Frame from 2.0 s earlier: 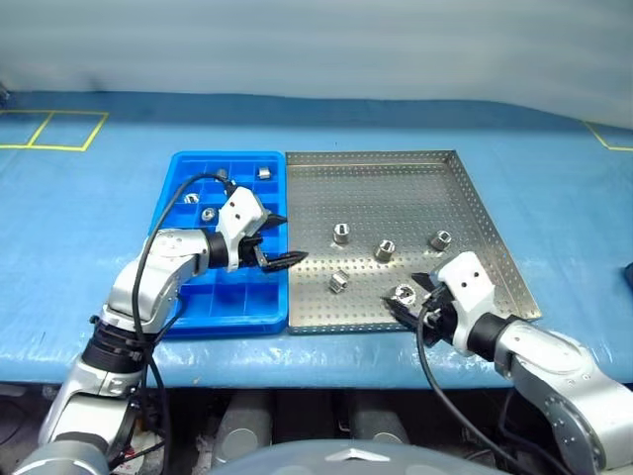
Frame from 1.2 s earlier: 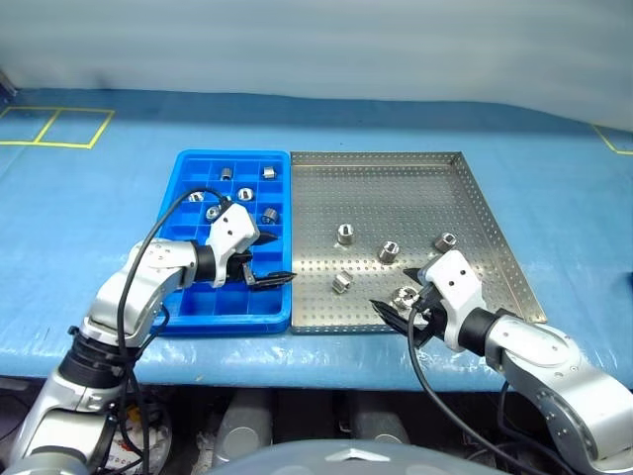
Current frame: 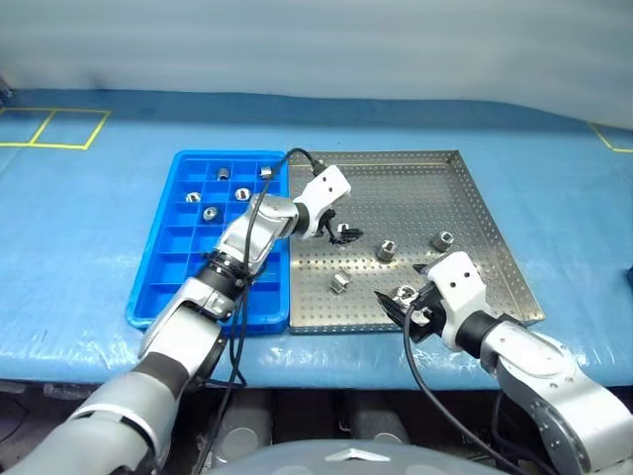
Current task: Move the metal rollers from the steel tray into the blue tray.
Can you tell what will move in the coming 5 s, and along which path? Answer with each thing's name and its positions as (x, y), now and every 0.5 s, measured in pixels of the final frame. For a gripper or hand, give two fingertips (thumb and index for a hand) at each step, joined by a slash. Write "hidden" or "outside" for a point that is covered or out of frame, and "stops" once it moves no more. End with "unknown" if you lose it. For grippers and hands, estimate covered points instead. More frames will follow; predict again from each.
metal roller: (342, 233) (339, 230) (308, 218) (234, 193) (210, 209) (204, 229) (194, 236) (183, 242) (176, 245) (172, 247) (170, 248)
metal roller: (339, 282) (336, 282) (334, 281) hidden hidden hidden hidden (339, 283) (337, 282) (335, 280) (329, 205)
metal roller: (386, 250) (382, 250) (379, 249) hidden (411, 260) (408, 259) (399, 256) (390, 253) (384, 250) stops
metal roller: (442, 240) (437, 239) (439, 240) (452, 245) (465, 254) (467, 255) (456, 249) (446, 244) (439, 240) stops
metal roller: hidden hidden hidden (467, 283) (477, 291) (482, 295) hidden hidden hidden (447, 273) hidden
left gripper: (344, 201)/(363, 234) (347, 217)/(359, 236) (311, 212)/(321, 224) (229, 189)/(250, 194) (201, 203)/(222, 207) (218, 219)/(238, 229) (265, 226)/(286, 248) (312, 232)/(334, 268) (338, 249)/(353, 283) (341, 267)/(349, 290) (337, 194)/(350, 211)
right gripper: (375, 291)/(412, 266) (376, 289)/(417, 267) (358, 283)/(396, 257) (317, 271)/(349, 238) (301, 273)/(329, 236) (308, 281)/(337, 244) (334, 287)/(368, 256) (360, 293)/(400, 268) (371, 295)/(413, 273) (372, 292)/(414, 271) (354, 276)/(395, 249)

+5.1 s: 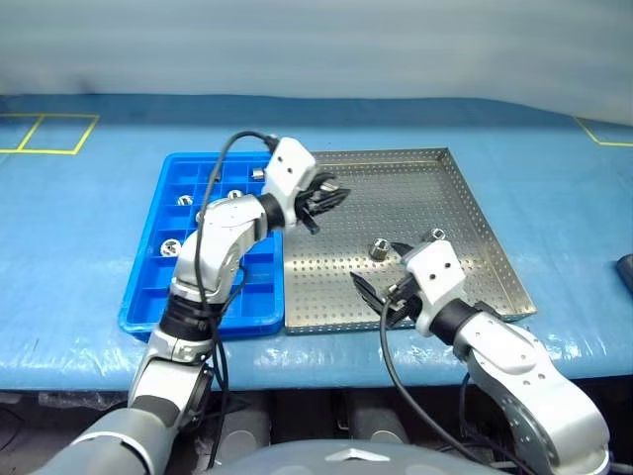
metal roller: (170, 248) hidden hidden hidden hidden (169, 248) (164, 251) (164, 251) (180, 245) (199, 236) (221, 228)
metal roller: (327, 186) (241, 206) (224, 237) (226, 261) hidden (196, 278) (191, 280) (191, 280) (205, 274) (222, 267) (241, 260)
metal roller: (379, 249) (400, 255) (407, 258) (408, 259) (401, 256) (379, 249) (376, 246) (373, 240) (323, 235) (259, 237) (204, 243)
metal roller: (434, 237) (457, 248) (465, 253) (468, 255) (459, 250) (433, 237) (428, 235) (428, 235) (444, 243) (465, 254) (487, 267)
metal roller: hidden (469, 286) (477, 292) (479, 294) (471, 288) hidden (442, 270) hidden hidden hidden (496, 308)
left gripper: (335, 175)/(350, 191) (235, 196)/(258, 208) (216, 228)/(240, 234) (213, 228)/(252, 242) (297, 194)/(332, 222) (357, 201)/(387, 232) (379, 227)/(398, 253) (374, 231)/(380, 248) (321, 227)/(334, 243) (251, 230)/(271, 244) (192, 237)/(218, 249)
right gripper: (350, 272)/(391, 243) (295, 274)/(323, 236) (278, 287)/(303, 244) (285, 287)/(310, 245) (339, 286)/(373, 256) (369, 292)/(411, 269) (373, 289)/(417, 268) (368, 283)/(412, 261) (331, 285)/(368, 255) (291, 290)/(318, 250) (257, 294)/(276, 247)

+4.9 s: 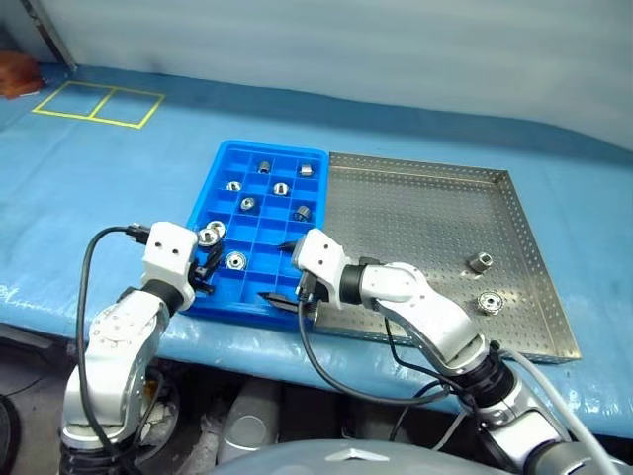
metal roller: (215, 230) (239, 222) (253, 219) (253, 217) hidden (177, 243) (170, 247) stops
metal roller: (235, 261) (256, 255) (268, 252) (267, 252) (243, 260) hidden (195, 278) stops
metal roller: (208, 237) (204, 253) (220, 251) (226, 269) hidden (160, 311) (156, 314) stops
metal roller: (481, 262) (508, 281) (525, 293) (523, 292) (491, 268) hidden hidden hidden hidden hidden hidden
metal roller: (490, 303) (514, 323) (529, 337) (528, 335) (500, 310) (459, 280) hidden hidden hidden hidden hidden
left gripper: (195, 233)/(222, 244) (191, 247)/(216, 260) (207, 246)/(231, 260) (213, 228)/(254, 246) (252, 201)/(294, 223) (302, 203)/(339, 230) (317, 216)/(352, 245) (321, 224)/(354, 256) (324, 228)/(357, 260) (323, 230)/(356, 263) (315, 214)/(350, 245)
right gripper: (258, 293)/(278, 246) (256, 297)/(274, 250) (259, 297)/(279, 252) (267, 290)/(289, 244) (329, 265)/(366, 237) (376, 247)/(421, 236) (402, 227)/(450, 224) (411, 217)/(457, 224) (415, 216)/(453, 226) (420, 222)/(446, 227) (407, 199)/(430, 201)

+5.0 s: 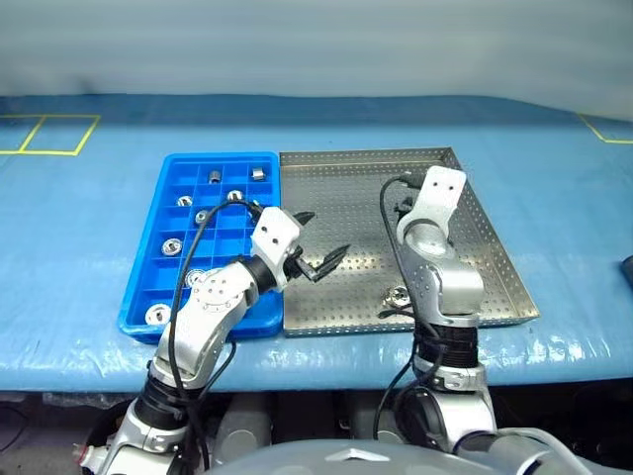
metal roller: (171, 247) (176, 244) (199, 235) (219, 228) (236, 222) (228, 224) (175, 244) (164, 250) (165, 250) (169, 248) (177, 243)
metal roller: (196, 278) hidden (219, 268) (236, 261) (251, 257) (254, 255) hidden (190, 281) (191, 281) (194, 279) (201, 276)
metal roller: (157, 315) hidden (181, 299) (198, 288) (211, 282) hidden hidden (151, 318) (152, 317) (154, 315) hidden
metal roller: hidden (375, 201) (312, 210) (288, 220) (288, 229) (290, 233) hidden (223, 250) (224, 249) (226, 249) (232, 246)
metal roller: hidden hidden (482, 292) (502, 310) (519, 321) (524, 323) hidden (450, 269) (442, 265) (413, 237) (371, 226)
metal roller: (398, 296) (403, 297) hidden hidden (452, 329) hidden (402, 298) (394, 294) (394, 294) (397, 295) (400, 296)
left gripper: (315, 214)/(350, 245) (249, 188)/(289, 212) (200, 202)/(243, 222) (182, 217)/(229, 232) (202, 222)/(247, 240) (245, 209)/(286, 234) (304, 212)/(335, 246) (334, 234)/(360, 274) (329, 239)/(356, 277) (309, 229)/(339, 264) (281, 226)/(314, 256)
right gripper: (407, 199)/(430, 201) (360, 191)/(380, 187) (299, 202)/(318, 197) (274, 216)/(295, 207) (276, 221)/(300, 209) (310, 216)/(343, 198) (393, 238)/(434, 225) (425, 256)/(468, 249) (421, 261)/(456, 252) (399, 238)/(424, 227) (361, 232)/(382, 216)

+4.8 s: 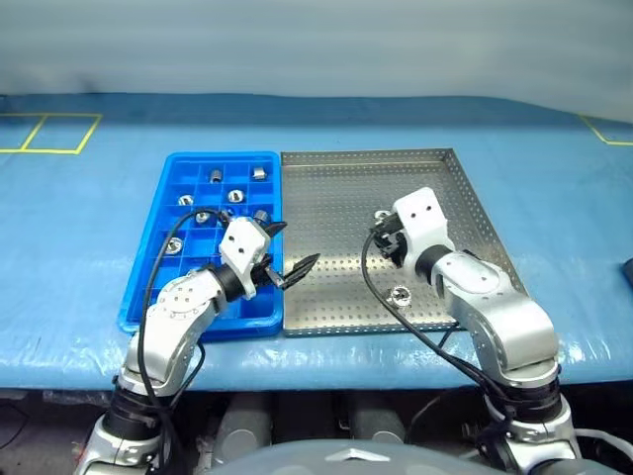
metal roller: (172, 245) (186, 240) (199, 235) (208, 232) (187, 240) (180, 243) (179, 243) (180, 242) (180, 242) (180, 242) (195, 237)
metal roller: (197, 278) (208, 273) (220, 268) (228, 265) (210, 273) (203, 276) (203, 276) (203, 276) (204, 275) (204, 275) (216, 270)
metal roller: (228, 247) (240, 244) (252, 241) (260, 239) hidden hidden hidden (303, 202) (368, 253) (368, 250) hidden
metal roller: (384, 219) (352, 236) (319, 254) (292, 268) (275, 267) (269, 270) hidden hidden hidden hidden hidden
metal roller: (400, 296) hidden hidden hidden hidden (407, 299) (404, 299) (404, 300) (404, 301) (404, 301) (354, 263)
left gripper: (287, 224)/(319, 254) (272, 229)/(306, 259) (256, 235)/(293, 264) (249, 236)/(287, 265) (274, 236)/(307, 268) (291, 248)/(320, 286) (299, 257)/(326, 297) (303, 260)/(330, 301) (302, 259)/(330, 299) (301, 261)/(329, 301) (270, 250)/(303, 284)
right gripper: (374, 226)/(394, 211) (342, 240)/(364, 223) (310, 255)/(334, 235) (300, 259)/(325, 237) (348, 271)/(384, 255) (379, 291)/(411, 276) (381, 296)/(412, 282) (381, 300)/(411, 285) (383, 302)/(411, 287) (391, 305)/(410, 288) (343, 269)/(362, 252)
human hand: outside outside outside outside (579, 204)/(591, 198) (302, 229)/(293, 226) (237, 244)/(224, 241) (311, 215)/(296, 211) (404, 219)/(386, 216) (557, 204)/(586, 195) outside

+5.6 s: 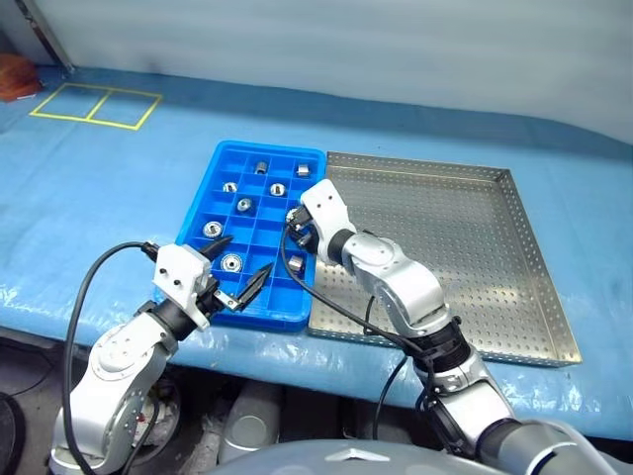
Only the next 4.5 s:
metal roller: (213, 230) hidden hidden (190, 238) (170, 247) (165, 249) (165, 249) hidden (192, 237) (194, 237)
metal roller: (230, 263) hidden hidden hidden (195, 278) (191, 281) (190, 281) hidden hidden hidden
metal roller: hidden hidden hidden (372, 256) (355, 248) (352, 244) (351, 233) (307, 223) (261, 259) (246, 284)
metal roller: (296, 264) (295, 265) (293, 265) (279, 268) (262, 271) hidden hidden (266, 268) (280, 266) (282, 265)
metal roller: (295, 217) (281, 223) (271, 233) hidden (231, 242) (228, 244) (226, 244) hidden (252, 237) (254, 237)
left gripper: (232, 237)/(272, 263) (242, 227)/(281, 255) (255, 215)/(292, 247) (293, 205)/(325, 238) (340, 210)/(367, 245) (357, 229)/(375, 252) (356, 224)/(366, 240) (314, 210)/(326, 229) (265, 246)/(280, 264) (251, 272)/(265, 289)
right gripper: (287, 227)/(304, 208) (288, 219)/(310, 202) (295, 213)/(324, 197) (346, 218)/(381, 209) (366, 264)/(405, 262) (348, 274)/(386, 274) (343, 268)/(381, 267) (318, 273)/(355, 244) (297, 286)/(327, 252) (290, 291)/(319, 256)

